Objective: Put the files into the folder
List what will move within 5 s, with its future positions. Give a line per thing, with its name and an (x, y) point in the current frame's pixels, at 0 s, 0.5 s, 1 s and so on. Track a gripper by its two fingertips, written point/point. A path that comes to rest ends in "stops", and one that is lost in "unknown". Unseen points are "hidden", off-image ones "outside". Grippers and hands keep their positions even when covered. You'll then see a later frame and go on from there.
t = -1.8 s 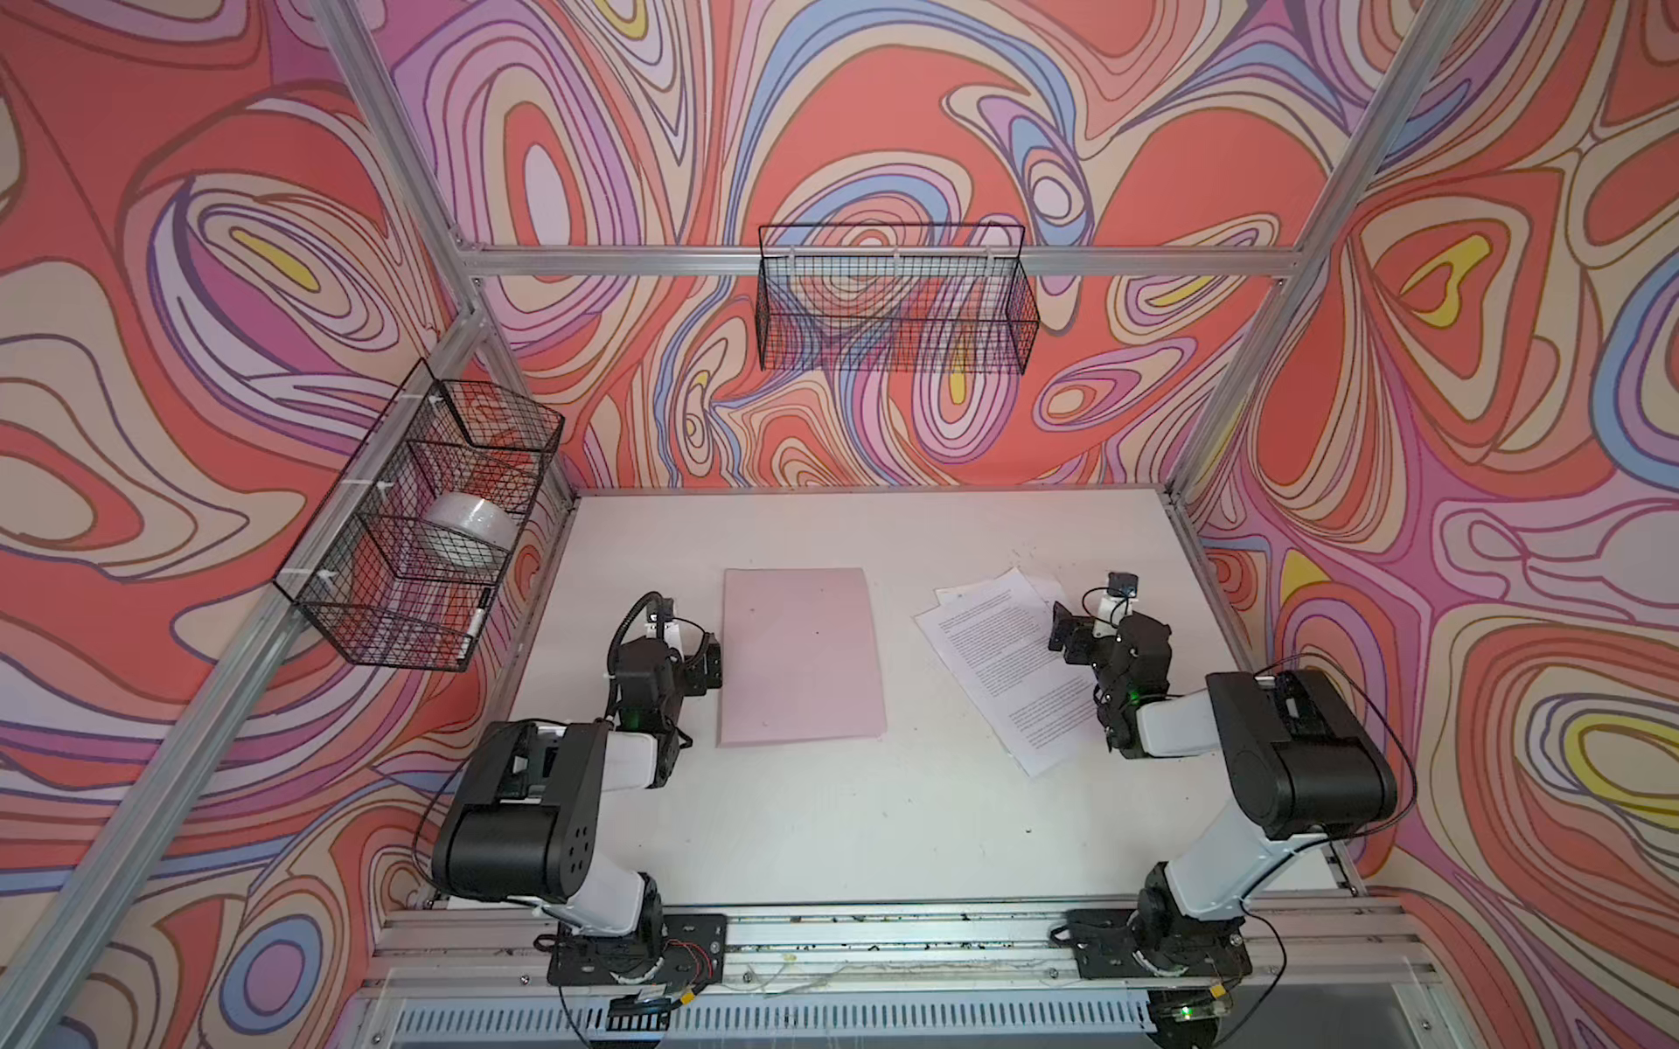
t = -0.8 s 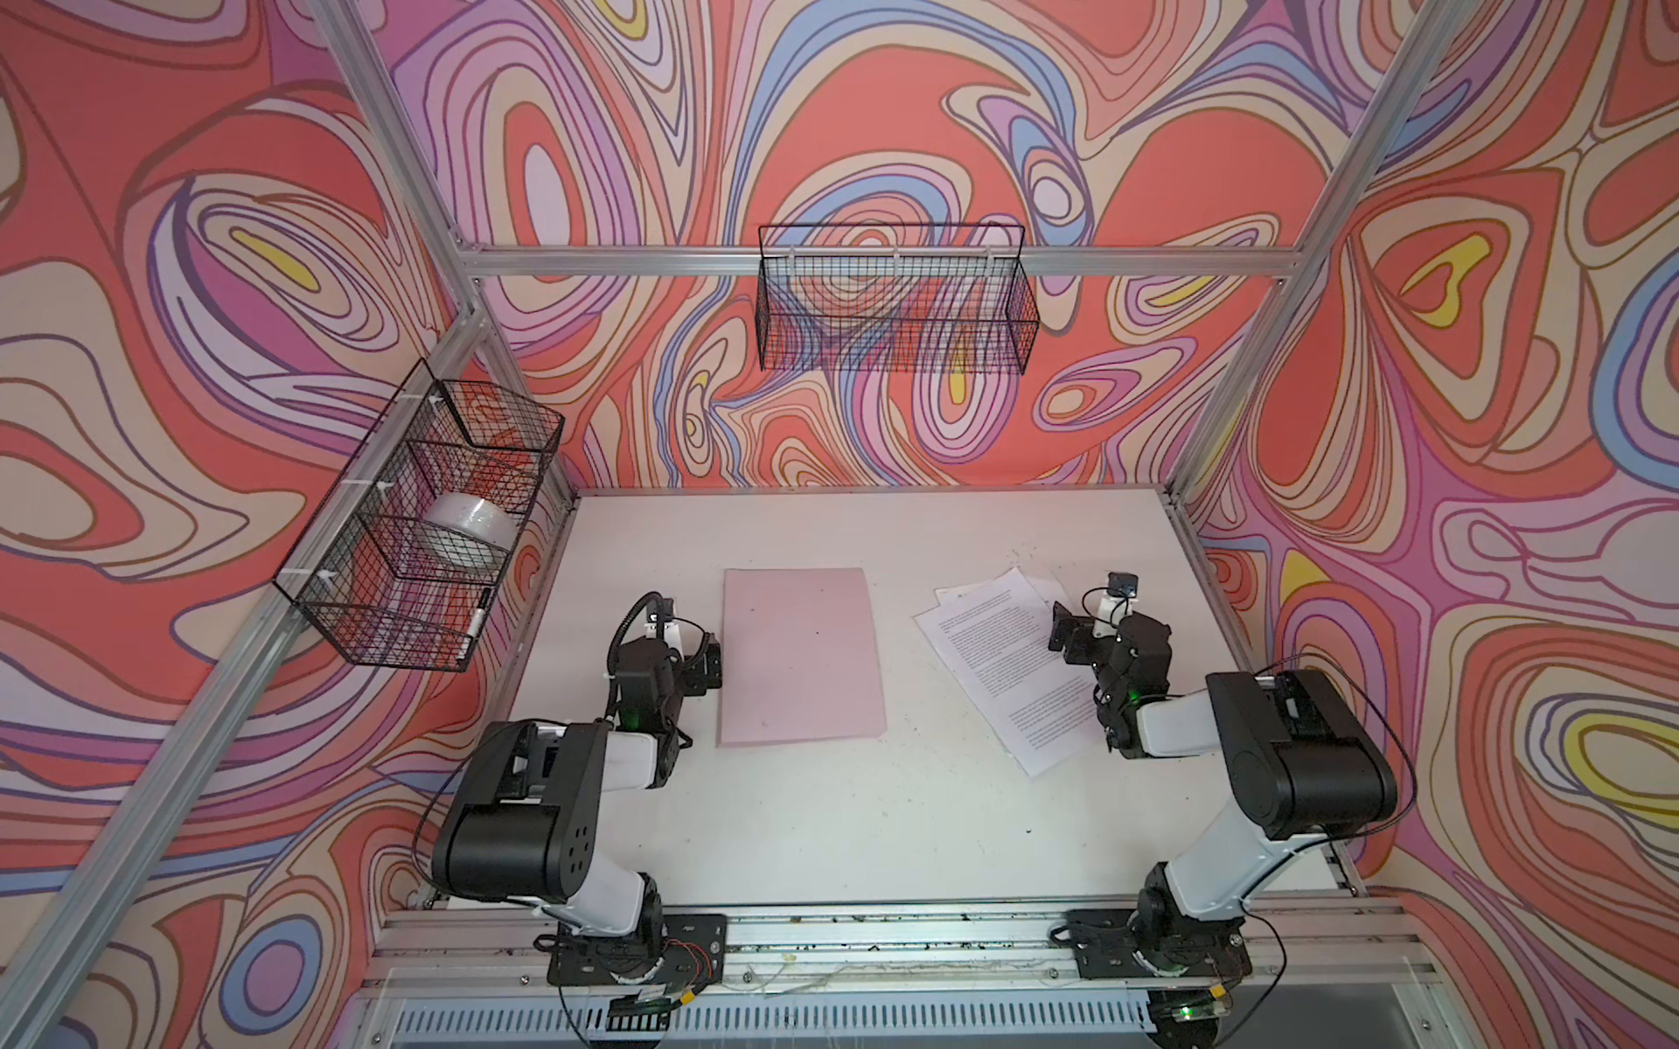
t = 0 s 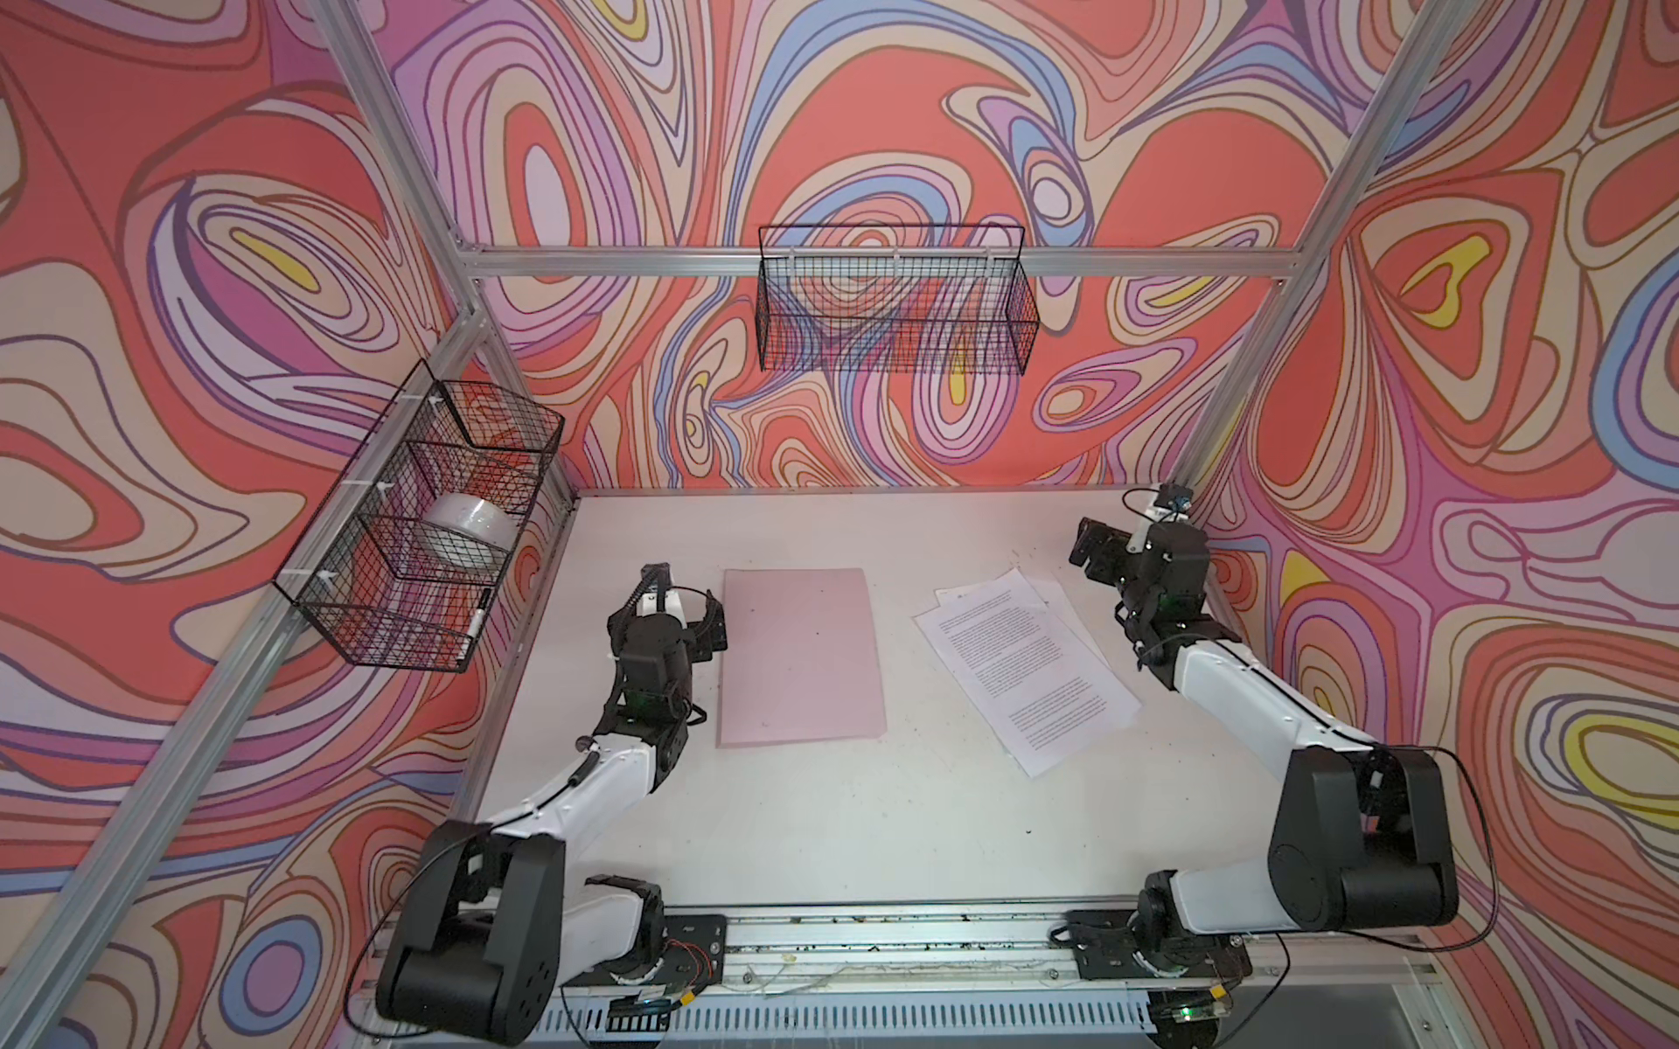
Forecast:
pink folder: (800, 653) (800, 653) (800, 653) (800, 651) (801, 642) (803, 631) (803, 622) (804, 612) (804, 604) stops
robot's left gripper: (637, 601)/(706, 594) (709, 672)/(754, 644) (737, 760)/(767, 726) (753, 752)/(774, 725) (771, 731)/(786, 710) (780, 719)/(793, 700) (771, 714)/(785, 696) (782, 695)/(791, 683) (778, 674)/(779, 673) (768, 679)/(783, 660) (761, 680)/(771, 662)
robot's right gripper: (1081, 523)/(1140, 541) (1014, 593)/(1056, 610) (1008, 644)/(1032, 658) (1007, 646)/(1026, 659) (1008, 648)/(1023, 658) (1005, 653)/(1016, 661) (1005, 651)/(1015, 658) (1005, 656)/(1009, 660) (951, 682)/(951, 682) (902, 652)/(921, 661) (871, 618)/(895, 629)

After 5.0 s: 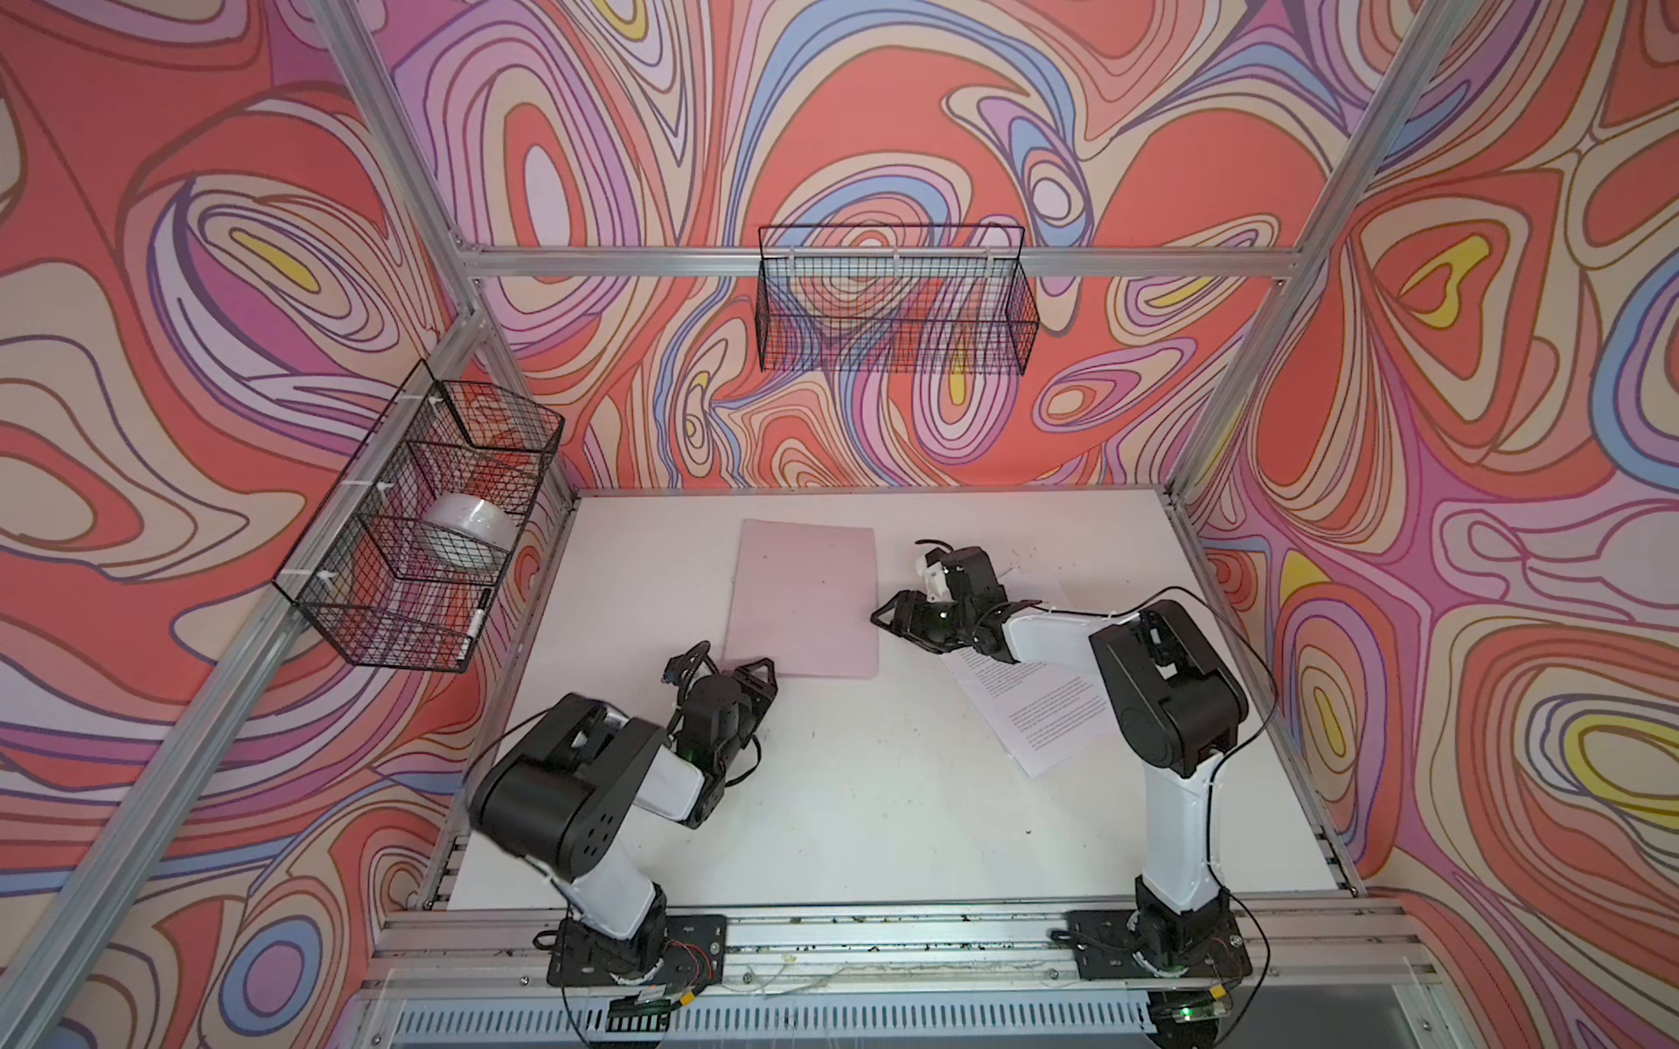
pink folder: (803, 598) (803, 598) (803, 598) (803, 598) (795, 594) (778, 593) (776, 591) (792, 597) (828, 627) (852, 655) (853, 659)
robot's left gripper: (761, 680)/(771, 662) (676, 654)/(692, 634) (683, 670)/(700, 651) (689, 669)/(705, 650) (696, 669)/(711, 651) (715, 669)/(730, 652) (730, 662)/(743, 648) (712, 651)/(760, 626) (715, 693)/(784, 694) (768, 703)/(835, 723) (807, 683)/(851, 697)
robot's right gripper: (871, 618)/(895, 629) (858, 603)/(880, 615) (851, 597)/(871, 610) (850, 600)/(869, 614) (846, 592)/(864, 603) (831, 600)/(840, 609) (816, 608)/(818, 611) (822, 600)/(822, 600) (837, 623)/(837, 623) (848, 628)/(848, 628) (840, 644)/(840, 644)

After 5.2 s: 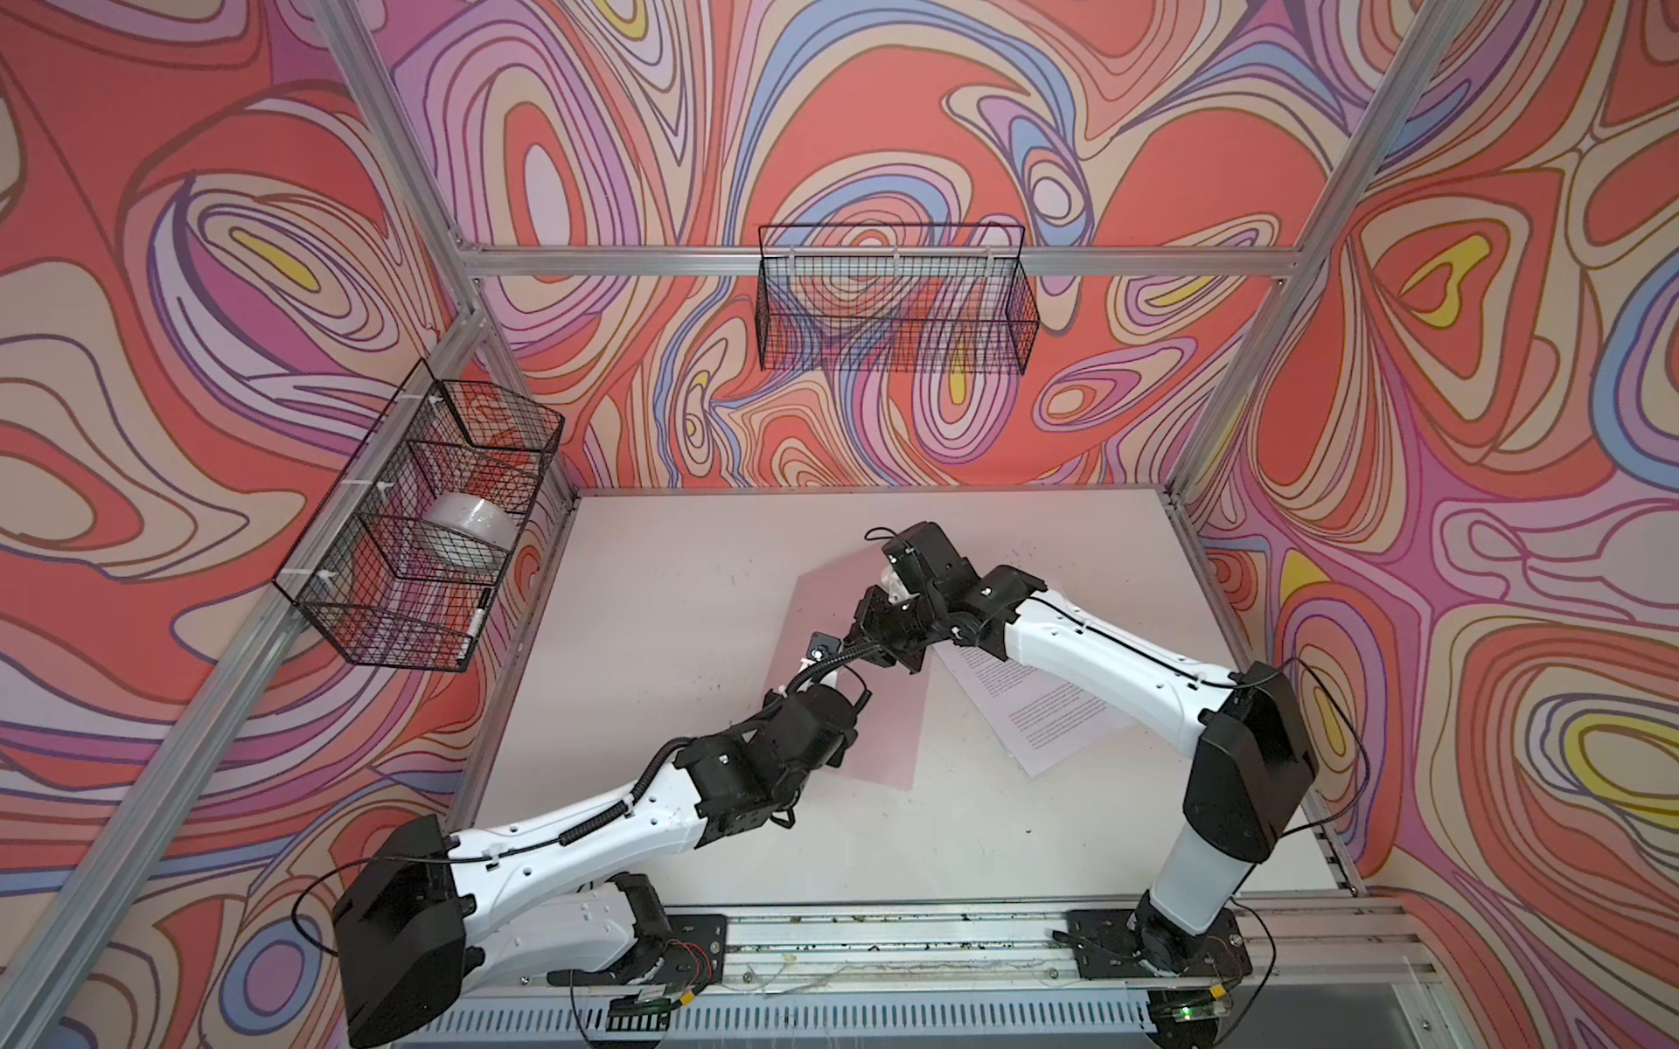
pink folder: (853, 661) (863, 658) (808, 661) (800, 658) (789, 658) (778, 662) stops
robot's left gripper: (823, 688)/(831, 690) (807, 686)/(808, 686) (746, 682)/(747, 682) (729, 689)/(731, 689) (670, 733)/(724, 708) (641, 783)/(687, 739) (652, 804)/(688, 746) (662, 793)/(696, 731) (634, 773)/(669, 716) (721, 686)/(760, 648) (825, 630)/(867, 609)
robot's right gripper: (841, 647)/(842, 647) (812, 604)/(833, 619) (846, 591)/(877, 608) (827, 647)/(864, 651) (846, 680)/(883, 681) (860, 700)/(896, 701) (864, 704)/(900, 706) (859, 692)/(893, 694) (851, 665)/(886, 665) (875, 627)/(911, 630) (1053, 593)/(1083, 608)

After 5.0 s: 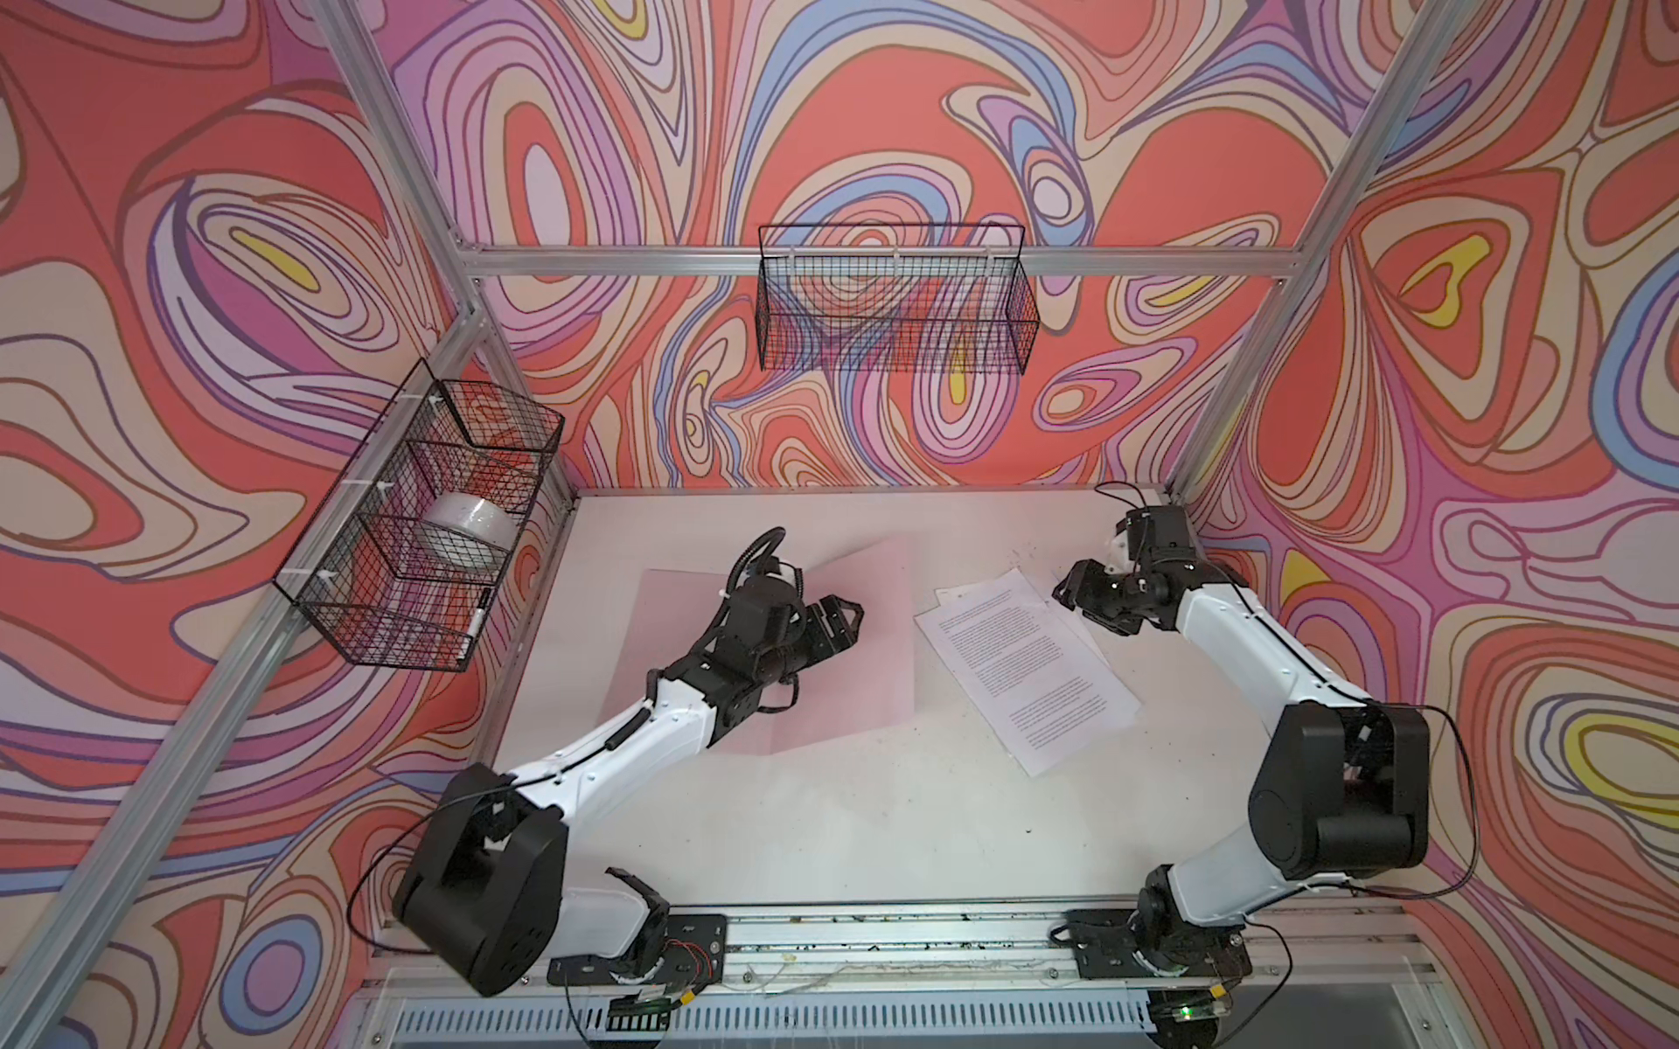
white printed sheet: (1023, 671) (1023, 671) (1023, 671) (1023, 671) (1023, 671) (1022, 671) (1017, 671) (1011, 669) (1025, 655) (1045, 576) (946, 495)
robot's left gripper: (819, 634)/(860, 612) (889, 619)/(926, 603) (894, 629)/(929, 615) (896, 637)/(930, 623) (897, 640)/(930, 626) (897, 642)/(929, 628) (897, 649)/(927, 634) (896, 652)/(925, 636) (894, 641)/(925, 626) (860, 647)/(893, 632) (823, 669)/(858, 653)
robot's right gripper: (1053, 593)/(1083, 608) (1086, 636)/(1114, 648) (1104, 681)/(1133, 693) (1113, 680)/(1148, 698) (1111, 676)/(1142, 693) (1099, 678)/(1125, 694) (1091, 693)/(1113, 707) (1094, 706)/(1095, 706) (1094, 657)/(1094, 657) (1087, 537)/(1087, 537) (954, 441)/(954, 441)

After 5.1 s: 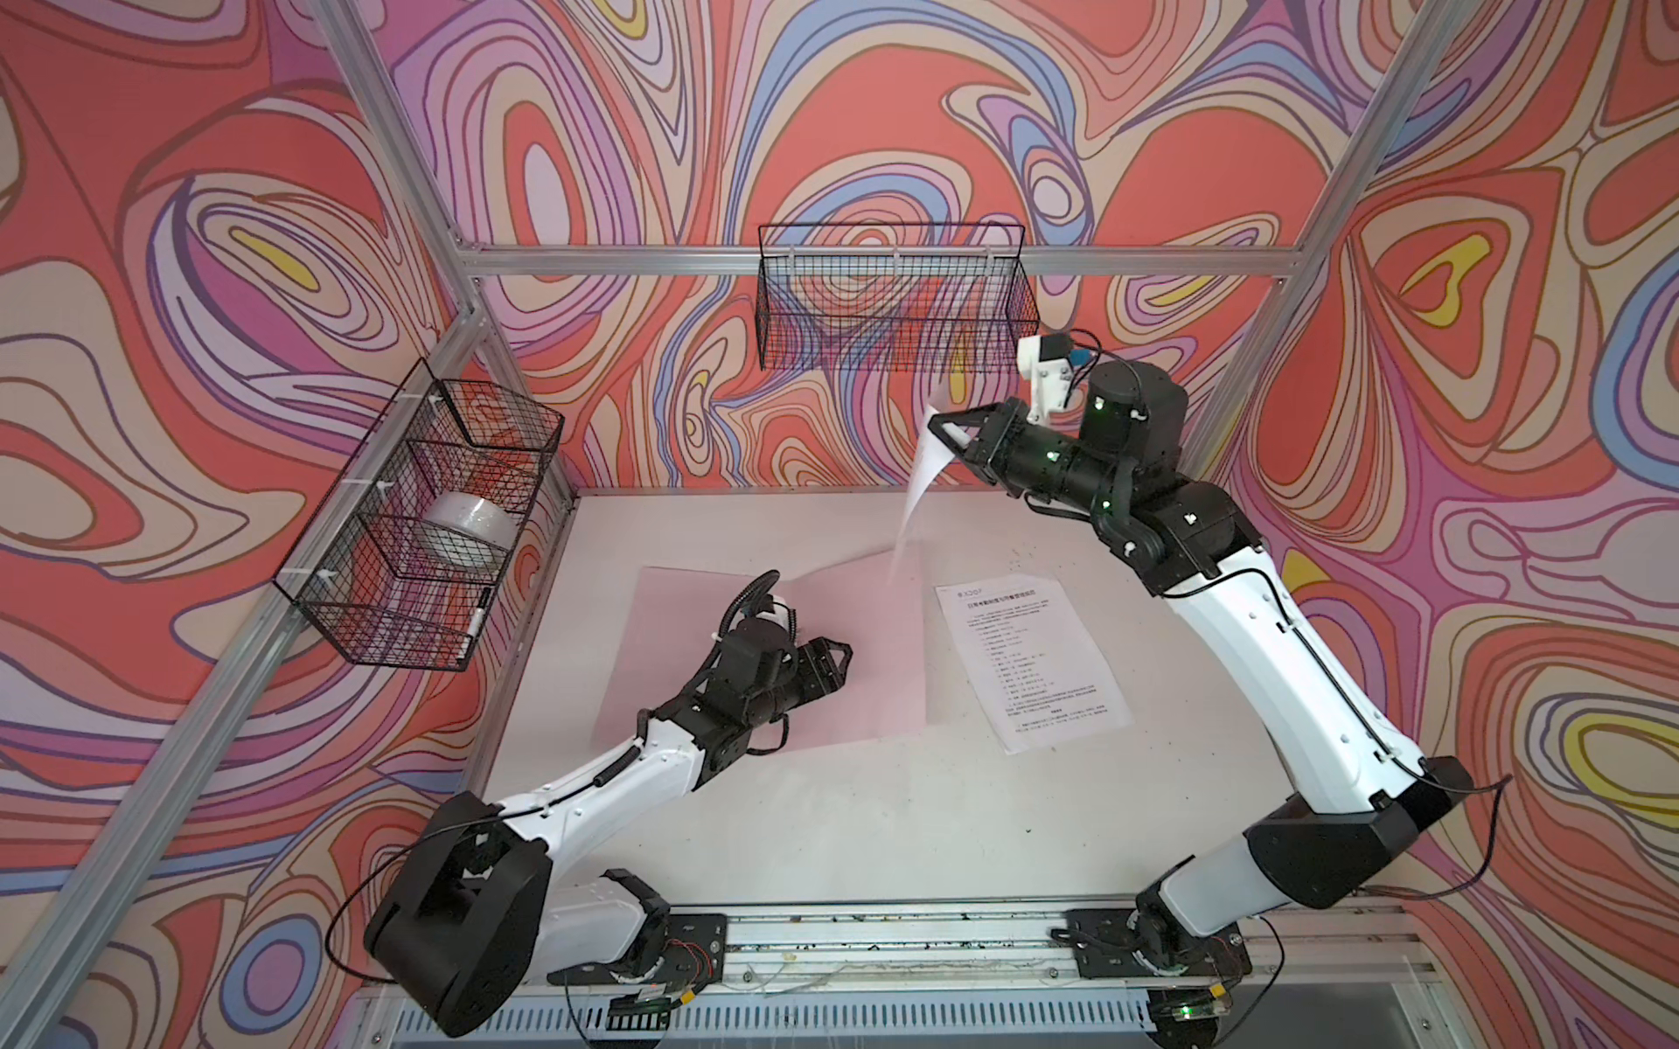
pink folder: (771, 653) (771, 653) (771, 653) (771, 653) (771, 653) (771, 653) (771, 653) (775, 653) (797, 653) (832, 653) (832, 653)
white printed sheet: (921, 480) (837, 546) (818, 635) (795, 676) (784, 679) (784, 679) (784, 679) (789, 681) (810, 682) (837, 674) (837, 674)
robot's left gripper: (812, 667)/(849, 651) (715, 687)/(758, 662) (679, 702)/(724, 673) (691, 697)/(737, 670) (700, 690)/(746, 665) (698, 688)/(744, 663) (703, 696)/(749, 672) (714, 689)/(760, 667) (708, 680)/(758, 662) (669, 672)/(722, 648) (655, 646)/(707, 620)
robot's right gripper: (932, 422)/(932, 422) (870, 518)/(871, 518) (884, 624)/(884, 624) (896, 609)/(931, 619) (901, 633)/(932, 642) (891, 649)/(919, 658) (890, 648)/(918, 658) (893, 665)/(902, 669) (932, 669)/(933, 669) (965, 651)/(991, 656) (916, 525)/(938, 529)

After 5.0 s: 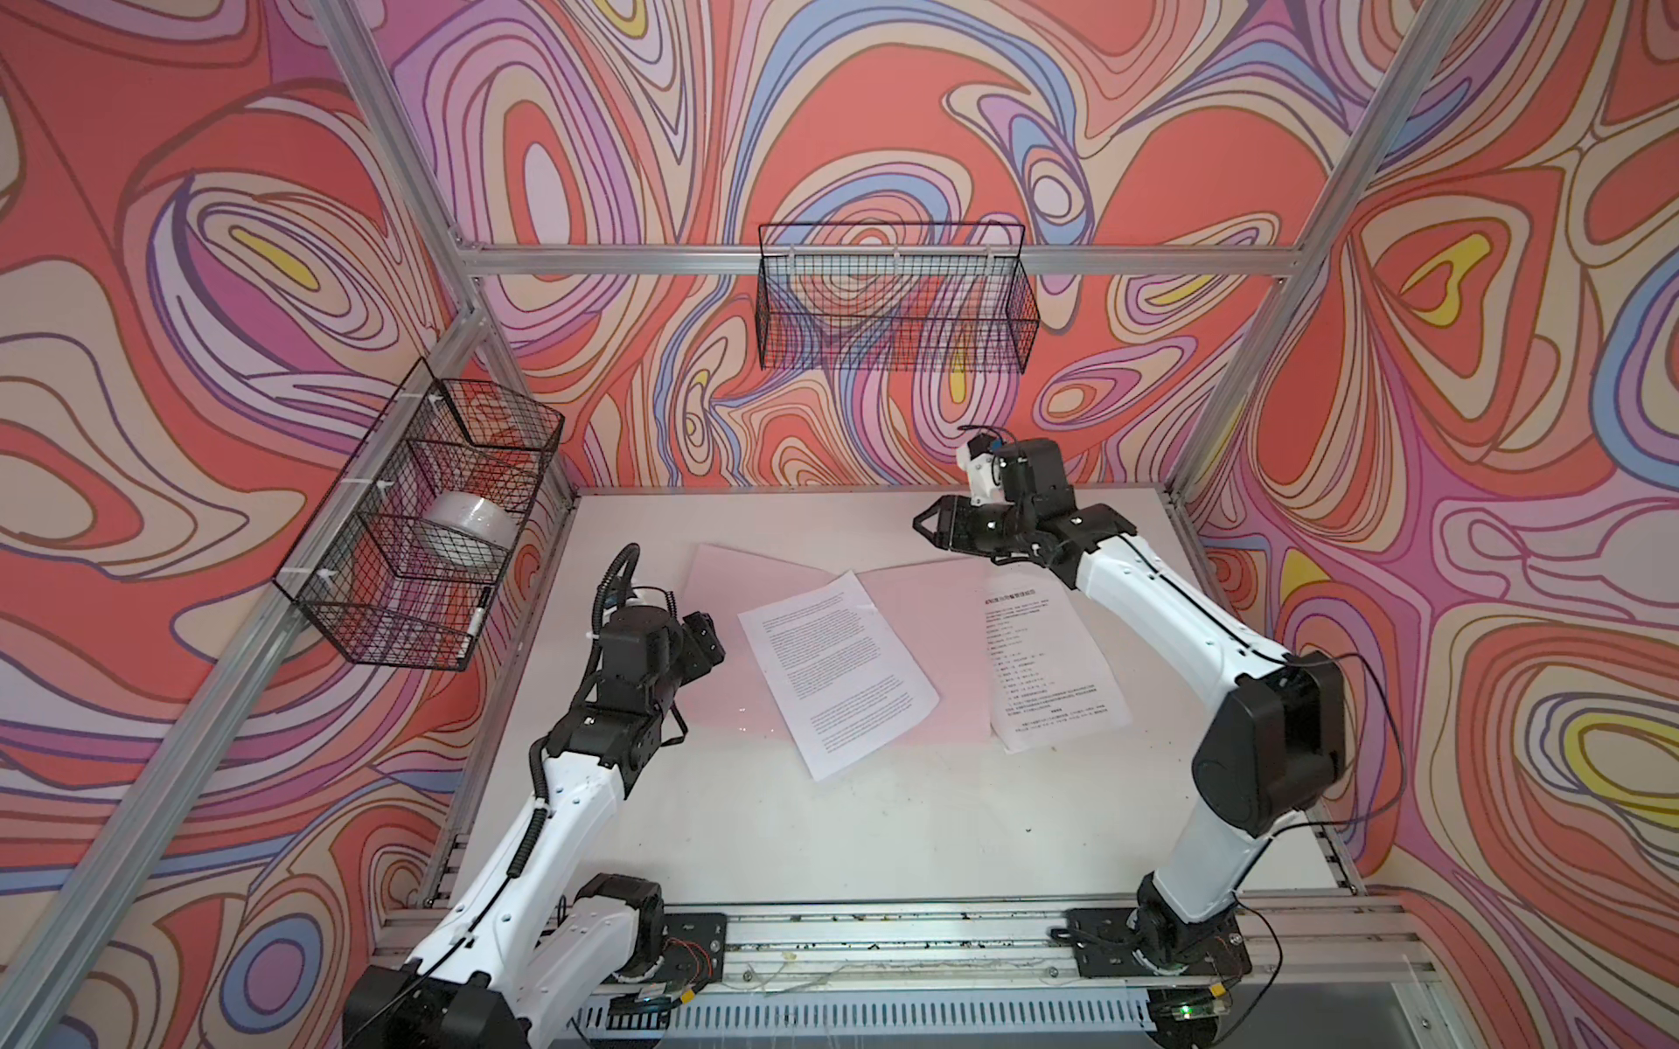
white printed sheet: (837, 674) (837, 674) (843, 674) (844, 674) (842, 674) (839, 674) (837, 672) (837, 645) (839, 637) (842, 629) (845, 622)
robot's left gripper: (655, 646)/(707, 620) (661, 650)/(711, 624) (661, 657)/(711, 631) (628, 649)/(675, 616) (669, 635)/(694, 607) (689, 625)/(707, 604) (694, 634)/(719, 612) (698, 665)/(725, 640) (700, 668)/(727, 642) (699, 695)/(728, 668) (698, 695)/(729, 667)
robot's right gripper: (915, 525)/(938, 529) (900, 623)/(924, 629) (899, 665)/(920, 674) (892, 669)/(909, 677) (888, 670)/(903, 677) (887, 671)/(899, 677) (892, 675)/(892, 675) (896, 644)/(896, 644) (908, 597)/(908, 597) (894, 616)/(894, 617) (896, 608)/(896, 608)

